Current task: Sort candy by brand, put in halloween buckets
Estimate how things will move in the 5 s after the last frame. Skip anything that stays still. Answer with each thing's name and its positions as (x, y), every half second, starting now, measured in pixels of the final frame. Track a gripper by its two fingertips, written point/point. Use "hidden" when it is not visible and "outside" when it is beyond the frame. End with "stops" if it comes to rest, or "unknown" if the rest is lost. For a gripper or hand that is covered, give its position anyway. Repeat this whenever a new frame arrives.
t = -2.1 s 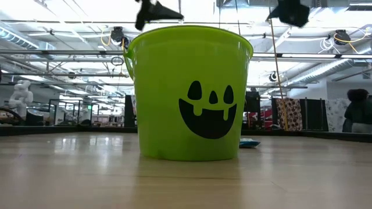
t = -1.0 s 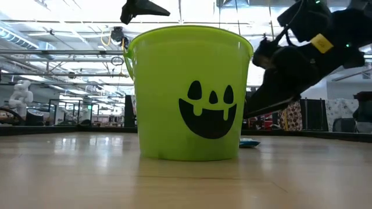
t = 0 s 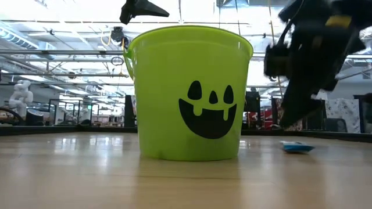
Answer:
blue and white candy packet: (297, 147) (298, 147) (301, 147) (298, 147) (295, 147) (294, 147) (291, 146) (291, 144) (282, 92) hidden hidden
robot's right gripper: (282, 110)/(280, 126) (319, 122)/(296, 121) (310, 148)/(291, 145) (318, 145)/(312, 145) (317, 121)/(306, 125) (330, 152)/(295, 150) (319, 154)/(305, 153) (316, 155)/(316, 155) (307, 101)/(307, 101) outside outside

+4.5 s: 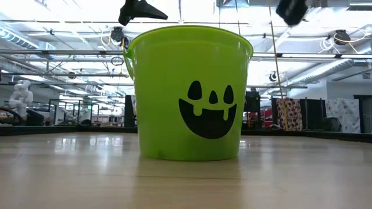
robot's left gripper: (167, 16)/outside (169, 13)/outside (173, 4)/outside (172, 4)/outside outside outside outside outside outside (134, 10)/(134, 10) (101, 40)/(101, 40)
robot's right gripper: outside outside outside outside outside outside outside/(216, 17) outside outside (283, 0)/(283, 0) (275, 36)/(275, 36)

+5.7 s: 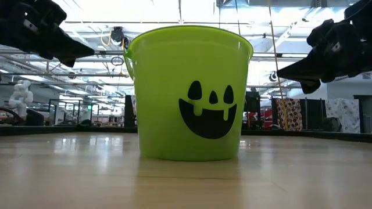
robot's left gripper: (93, 51)/(93, 51) (84, 28)/(84, 28) (84, 44)/(84, 44) (90, 48)/(90, 48) (92, 51)/(92, 51) (95, 58)/(95, 58) (94, 57)/(94, 57) stops
robot's right gripper: (277, 73)/(277, 73) (281, 67)/(281, 67) (283, 75)/(283, 75) (293, 51)/(293, 51) (300, 41)/(300, 41) (299, 32)/(299, 32) (293, 38)/(293, 38) (293, 55)/(293, 55) stops

